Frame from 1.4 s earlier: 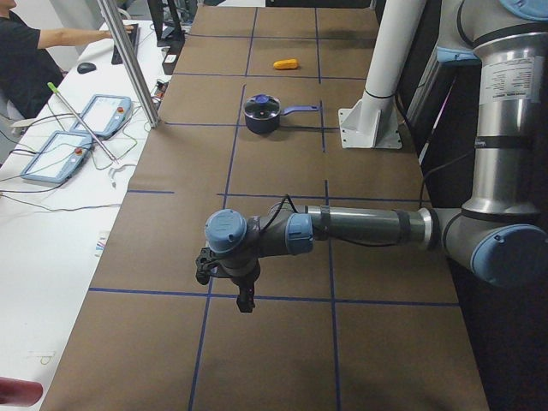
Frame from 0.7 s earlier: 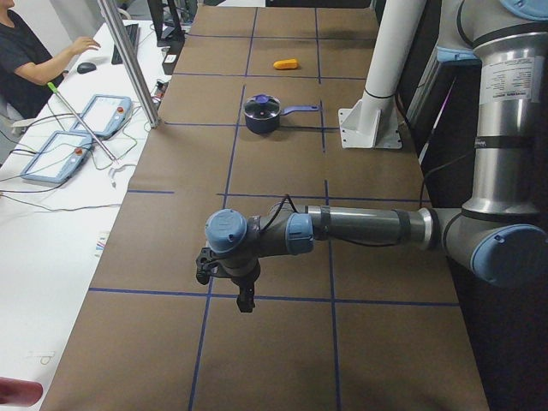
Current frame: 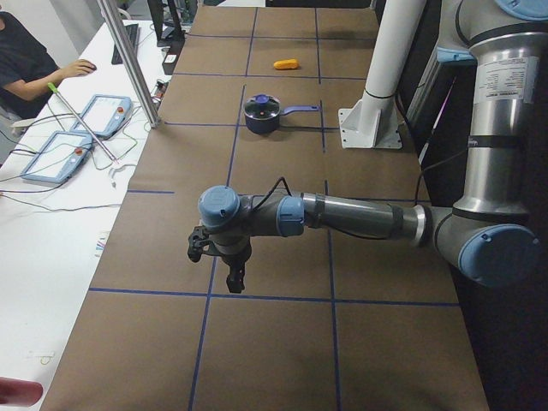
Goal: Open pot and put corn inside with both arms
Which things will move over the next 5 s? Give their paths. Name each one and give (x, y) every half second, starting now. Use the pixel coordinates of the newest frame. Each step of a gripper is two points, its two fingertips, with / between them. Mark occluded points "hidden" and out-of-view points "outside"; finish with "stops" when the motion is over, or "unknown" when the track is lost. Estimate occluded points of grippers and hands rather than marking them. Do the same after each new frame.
robot's left gripper: (241, 287)/(247, 257) (247, 230)/(250, 205) (259, 172)/(260, 151) (265, 134)/(265, 117) (260, 108)/(259, 94) (258, 96)/(257, 82) (261, 98)/(259, 85) (263, 101)/(261, 88) (265, 103)/(262, 90) (265, 105)/(262, 93) (264, 108)/(262, 95)

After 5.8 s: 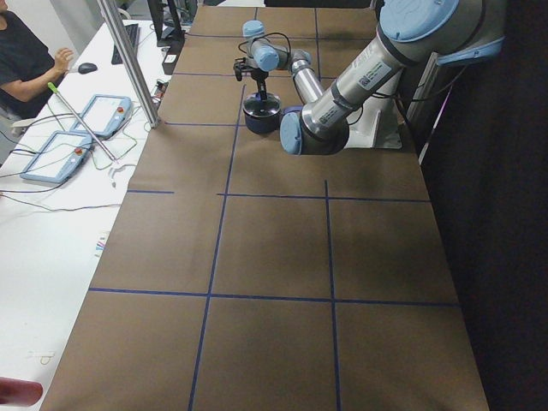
glass lid with blue knob: (261, 103) (261, 113) (261, 124) (261, 135) (262, 146) (260, 157) (259, 164) stops
robot's left gripper: (264, 104)/(262, 95) (263, 101)/(261, 92) (260, 120)/(259, 110) (264, 137)/(263, 126) (265, 148)/(263, 138) (262, 161)/(261, 150) (261, 164)/(260, 154) (261, 166)/(260, 156) (261, 167)/(261, 153) (260, 165)/(259, 150) (260, 160)/(259, 145)
robot's right gripper: (267, 4)/outside (266, 4)/outside (262, 12)/(264, 7) (260, 24)/(263, 17) (262, 37)/(265, 31) (263, 41)/(266, 35) (264, 41)/(267, 35) (264, 42)/(267, 35) (265, 43)/(268, 36) (271, 51)/(274, 43) (280, 60)/(281, 52)

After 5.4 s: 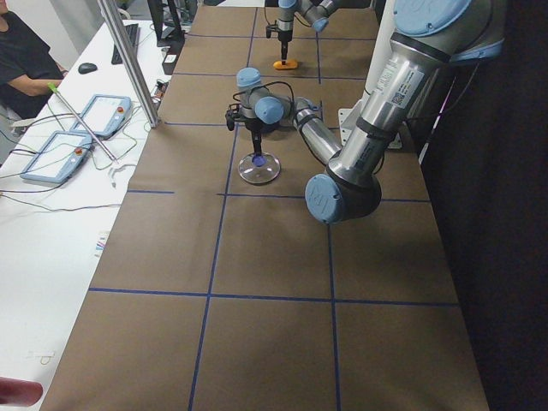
yellow corn cob: (285, 64) (285, 64) (285, 64) (286, 63) (282, 59) (276, 63) (270, 74) (263, 85) (261, 97) (263, 110) (264, 115)
robot's left gripper: (259, 156)/(258, 140) (261, 146)/(260, 130) (267, 136)/(265, 120) (262, 134)/(263, 118) (251, 157)/(256, 140) (237, 190)/(245, 171) (222, 219)/(234, 197) (221, 244)/(235, 221) (226, 265)/(241, 241) (225, 291)/(240, 266) (227, 301)/(240, 274)
robot's right gripper: (284, 65)/(284, 56) (286, 67)/(286, 58) (286, 68)/(286, 63) (286, 67)/(286, 63) (284, 62)/(284, 59) (274, 62)/(274, 59) (265, 79)/(266, 75) (260, 95)/(262, 91) (260, 98)/(262, 94) (258, 99)/(263, 91) (257, 94)/(262, 85)

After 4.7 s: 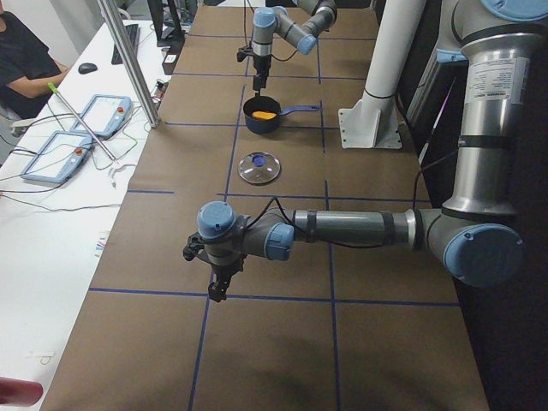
robot's left gripper: (224, 298)/(240, 272) (229, 302)/(241, 273) (231, 310)/(240, 279) (232, 311)/(239, 279) (231, 307)/(237, 275) stops
robot's right gripper: (258, 98)/(263, 89) (256, 87)/(261, 79) (252, 69)/(255, 60) (249, 49)/(249, 40) (246, 28)/(246, 21) (254, 9)/(253, 3) (267, 5)/outside stops

